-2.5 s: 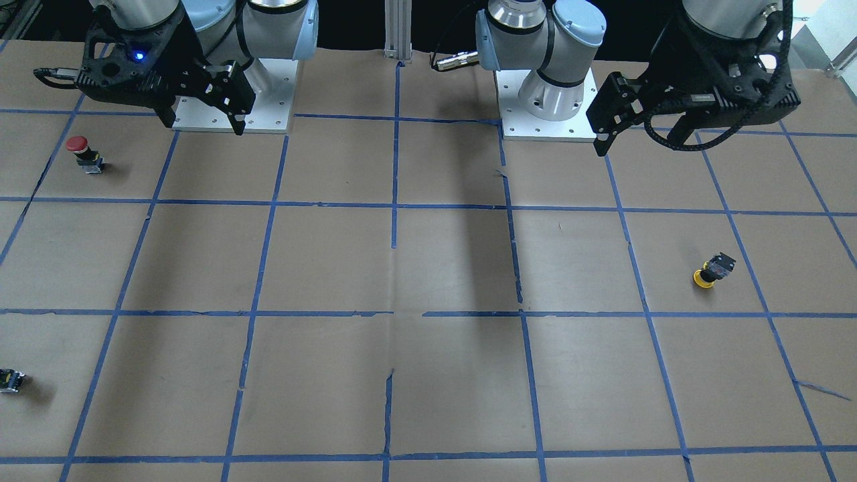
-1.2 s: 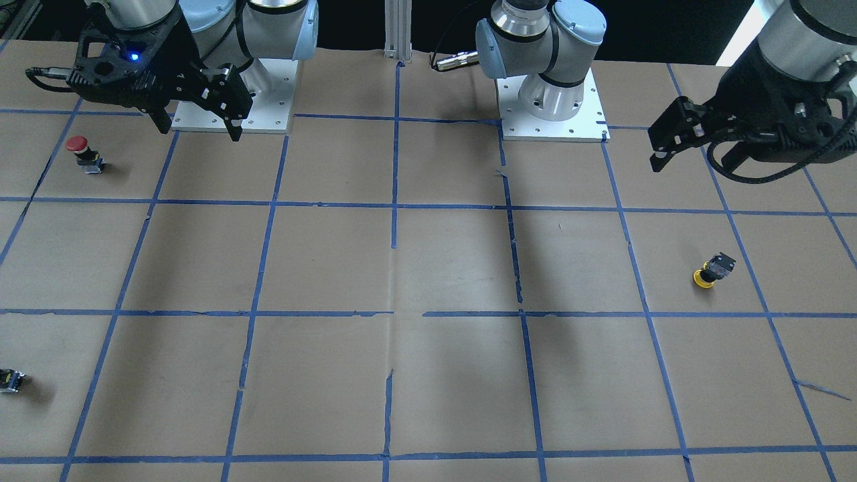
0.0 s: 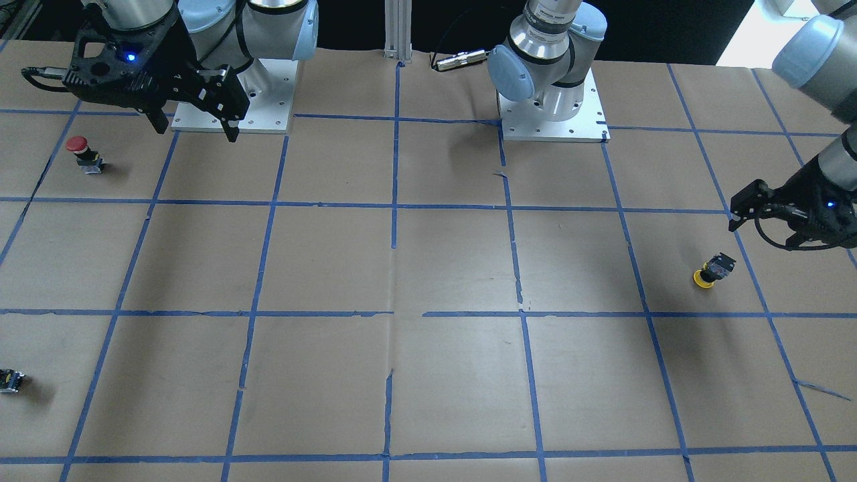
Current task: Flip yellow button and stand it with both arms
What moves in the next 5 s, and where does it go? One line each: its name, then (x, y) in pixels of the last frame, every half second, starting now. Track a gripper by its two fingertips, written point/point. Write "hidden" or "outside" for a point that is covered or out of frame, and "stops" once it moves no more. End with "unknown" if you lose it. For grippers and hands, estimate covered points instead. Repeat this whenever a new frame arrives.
yellow push button with dark body: (714, 270) (714, 270) (714, 270) (714, 270) (714, 270) (712, 267) (710, 264) (681, 250) (603, 220) (534, 192) (475, 167)
robot's left gripper: (777, 251)/(726, 235) (754, 260)/(708, 243) (744, 267)/(701, 252) (738, 272)/(698, 251) (736, 274)/(698, 252) (725, 273)/(702, 259) (730, 272)/(711, 261) (699, 251)/(680, 240) (619, 225)/(606, 211) (538, 189)/(534, 169) (489, 172)/(493, 154)
robot's right gripper: (231, 137)/(167, 129) (234, 137)/(169, 130) (234, 138)/(170, 130) (233, 138)/(169, 130) (240, 139)/(178, 132) (242, 137)/(180, 131) (237, 140)/(175, 133) (230, 145)/(169, 137) (236, 153)/(184, 138) (280, 157)/(258, 127) (276, 151)/(275, 114)

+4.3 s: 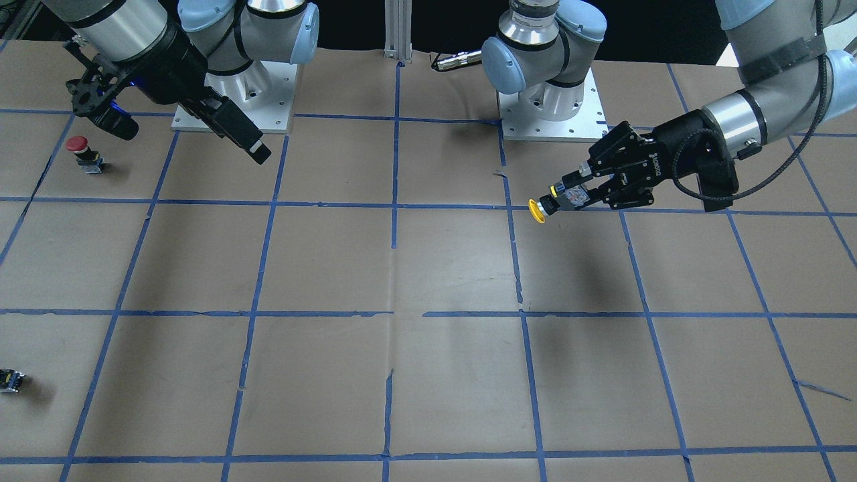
yellow push button with dark body: (558, 202) (499, 178) (454, 148) (432, 125) (425, 114) (422, 110) stops
robot's left gripper: (570, 204)/(562, 186) (503, 176)/(504, 155) (464, 158)/(469, 141) (439, 132)/(443, 114) (433, 122)/(436, 102) (428, 118)/(431, 97) stops
robot's right gripper: (264, 158)/(230, 133) (286, 153)/(275, 120) (284, 143)/(289, 102) (320, 138)/(323, 96) (353, 126)/(353, 82) (367, 119)/(363, 73) (380, 116)/(374, 70) (383, 117)/(376, 71) (392, 123)/(384, 77) (402, 123)/(393, 77) (404, 120)/(396, 81)

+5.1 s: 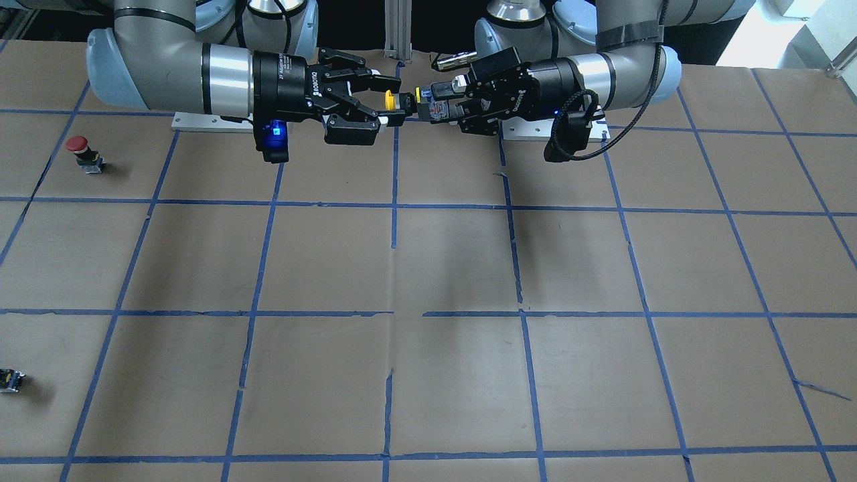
yellow push button with dark body: (420, 104) (417, 100) (357, 114) (290, 130) (223, 146) (160, 166) (98, 187) (78, 205) (63, 223) (48, 241) (47, 250)
robot's left gripper: (427, 117)/(430, 97) (429, 120)/(434, 92) (436, 125)/(446, 86) (469, 146)/(468, 113) (540, 184)/(516, 166) (646, 220)/(592, 217) (656, 207)/(590, 203) (660, 217)/(593, 213) (657, 220)/(591, 218) (644, 175)/(580, 175) (644, 164)/(579, 164)
robot's right gripper: (405, 119)/(397, 84) (405, 113)/(400, 92) (397, 118)/(393, 97) (325, 140)/(322, 119) (218, 157)/(212, 140) (152, 157)/(134, 149) (103, 186)/(78, 189) (66, 202)/(41, 212) (58, 216)/(34, 230) (53, 233)/(32, 249) (50, 245)/(30, 261)

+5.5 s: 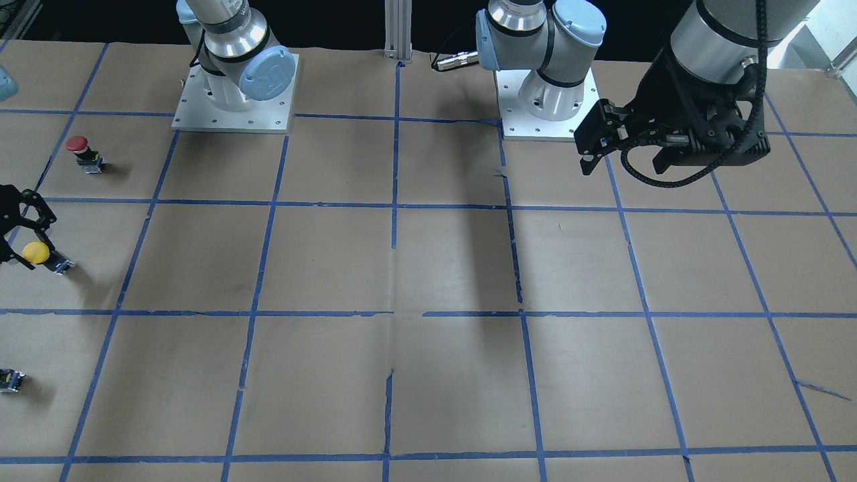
robot's right gripper: (54, 249)/(34, 265) (56, 249)/(36, 265) (60, 251)/(41, 267) (62, 242)/(25, 272) (60, 228)/(14, 260) (66, 197)/(7, 214) (140, 183)/(82, 176) (203, 143)/(147, 127) (237, 122)/(179, 108) stops

